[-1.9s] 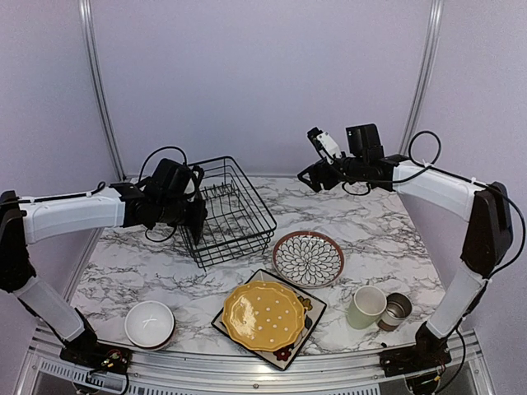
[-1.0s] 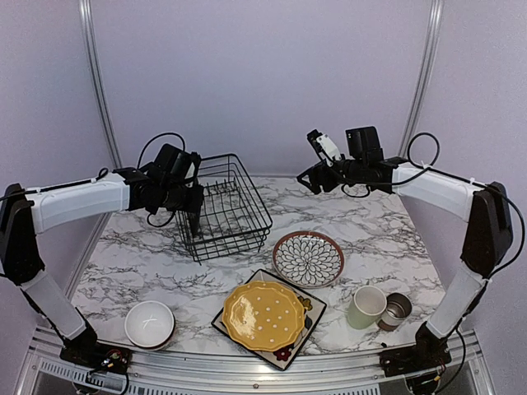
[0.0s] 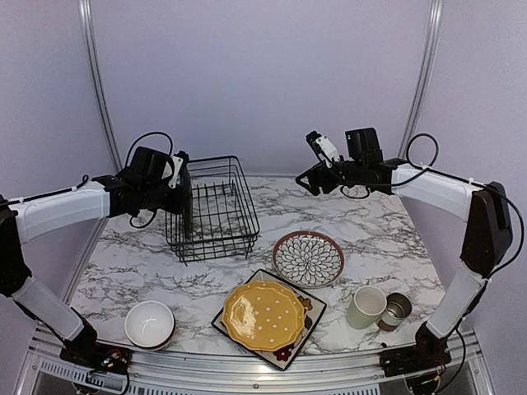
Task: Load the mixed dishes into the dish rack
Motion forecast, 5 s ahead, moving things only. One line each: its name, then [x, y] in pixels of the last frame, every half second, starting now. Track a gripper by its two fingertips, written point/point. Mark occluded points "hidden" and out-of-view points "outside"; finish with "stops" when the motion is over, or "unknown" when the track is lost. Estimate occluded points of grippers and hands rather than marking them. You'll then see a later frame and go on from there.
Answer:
black square plate: [187, 204] [187, 207] [184, 198] [184, 198] [184, 198] [181, 193] [182, 175] [184, 177] stops
robot's left gripper: [180, 194]/[191, 198] [184, 202]/[197, 205] [186, 199]/[188, 200] [186, 198]/[189, 198] [184, 197]/[187, 197] [177, 196]/[180, 196] [180, 175]/[183, 175] [182, 175]/[185, 174] [172, 159]/[188, 155] [162, 134]/[179, 132] [193, 186]/[210, 193]
robot's right gripper: [298, 180]/[314, 169] [297, 183]/[314, 172] [297, 184]/[314, 172] [297, 186]/[313, 175] [248, 210]/[261, 201] [245, 219]/[257, 213] [246, 222]/[258, 216] [246, 223]/[258, 216] [246, 224]/[257, 218] [254, 215]/[265, 205] [296, 196]/[304, 184]

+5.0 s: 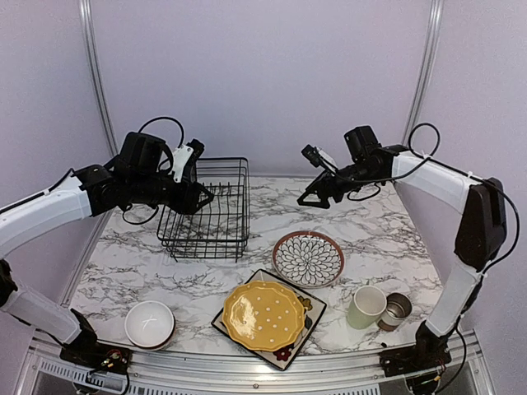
white petal-patterned plate with brown rim: [308, 259] [308, 259] [308, 259] [308, 259] [308, 259] [308, 259] [307, 260] [306, 260] hidden [296, 258] [296, 255]
robot's left gripper: [196, 189]/[212, 197] [234, 221]/[248, 234] [255, 268]/[265, 285] [251, 278]/[261, 296] [223, 293]/[236, 309] [236, 269]/[251, 285] [284, 250]/[294, 268] [312, 269]/[318, 288] [309, 276]/[312, 291] [311, 277]/[312, 283] [312, 272]/[313, 275]
robot's right gripper: [300, 202]/[309, 191] [335, 232]/[345, 224] [329, 247]/[337, 239] [325, 250]/[333, 242] [315, 256]/[323, 243] [327, 246]/[338, 239] [325, 251]/[327, 250] [321, 252]/[322, 252] [319, 254]/[320, 254] [319, 252]/[323, 254] [335, 233]/[340, 236]

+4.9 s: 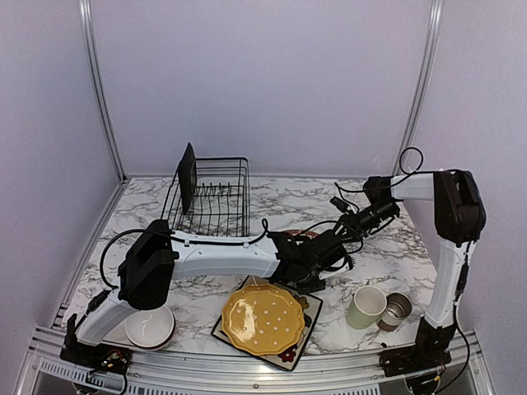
white petal-patterned plate with brown rim: [296, 256] [293, 249] [292, 235] [285, 206] [257, 175] [231, 161] [221, 158] [232, 163] [232, 166] [230, 167] [228, 170]
robot's left gripper: [312, 272]/[313, 276] [314, 265]/[315, 268] [313, 240]/[315, 242] [297, 201]/[299, 202] [261, 167]/[263, 168] [228, 150]/[230, 150] [221, 145]/[223, 144] [236, 151]/[238, 151] [233, 152]/[235, 152] [231, 154]/[232, 153] [226, 156]/[233, 154]
robot's right gripper: [330, 239]/[334, 242] [354, 228]/[360, 229] [358, 227]/[366, 225] [357, 232]/[365, 230] [356, 235]/[364, 233] stops

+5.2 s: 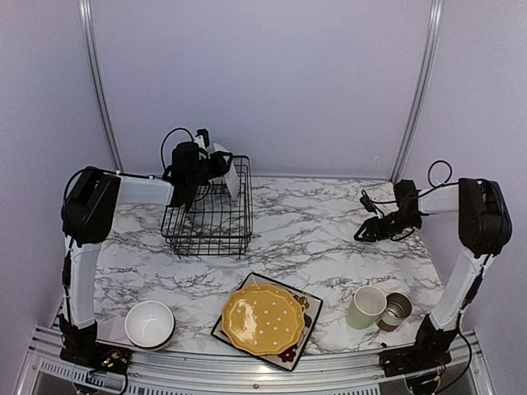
white petal-patterned plate with brown rim: [227, 171] [228, 170] [229, 171] [228, 174] [228, 178] [226, 182] [223, 184] [220, 186] [220, 186] [222, 184] [226, 181]
robot's left gripper: [226, 159]/[232, 156] [228, 156]/[236, 154] [222, 161]/[229, 158] [229, 163]/[232, 162] [222, 169]/[231, 167] [219, 160]/[230, 156] [216, 143]/[231, 138] [210, 161]/[227, 159] [198, 187]/[218, 184] [199, 193]/[219, 189] [214, 170]/[231, 168]

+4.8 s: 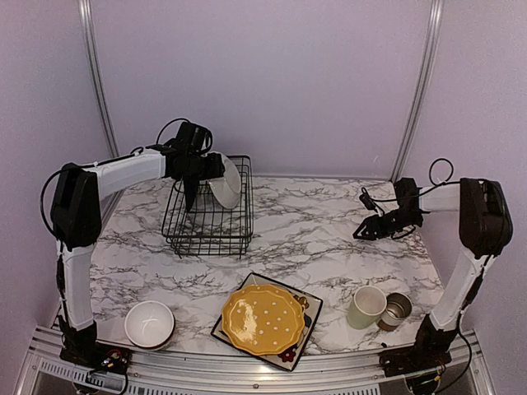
white petal-patterned plate with brown rim: [225, 181] [228, 182] [232, 181] [233, 181] [233, 181] [232, 181] [234, 181] [236, 180] [235, 179] [233, 180] [226, 183]
robot's left gripper: [207, 174]/[225, 170] [219, 168]/[233, 167] [227, 163]/[240, 161] [225, 164]/[240, 163] [225, 164]/[237, 162] [223, 162]/[235, 161] [225, 162]/[233, 161] [228, 162]/[231, 161] [227, 162]/[229, 161] [226, 162]/[227, 161] [205, 152]/[218, 148]

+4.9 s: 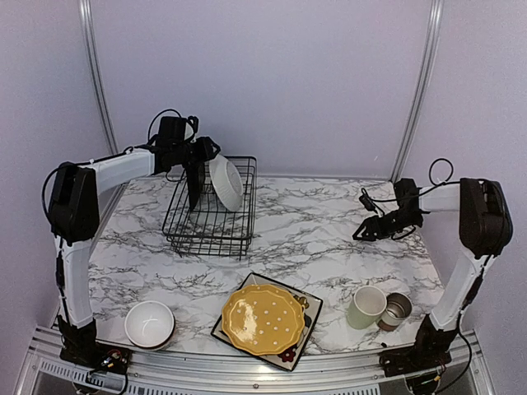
yellow polka-dot plate: [263, 319] [263, 319] [263, 319] [263, 319] [263, 319] [263, 319] [266, 315] [269, 305] [272, 288] [272, 279] [267, 274]
robot's left gripper: [207, 154]/[220, 150] [202, 139]/[219, 136] [260, 195]/[273, 212] [272, 296]/[276, 320] [277, 332]/[282, 352] [276, 343]/[280, 356] [277, 344]/[279, 350] [287, 325]/[289, 329] [281, 295]/[282, 297] [277, 277]/[278, 279] [272, 269]/[273, 270]
robot's right gripper: [353, 237]/[362, 236] [351, 237]/[359, 235] [339, 235]/[347, 229] [334, 237]/[341, 230] [336, 232]/[344, 223] [338, 227]/[346, 218] [338, 227]/[346, 219] [341, 228]/[343, 215] [339, 262]/[330, 239] [311, 281]/[298, 257] [290, 278]/[284, 266]

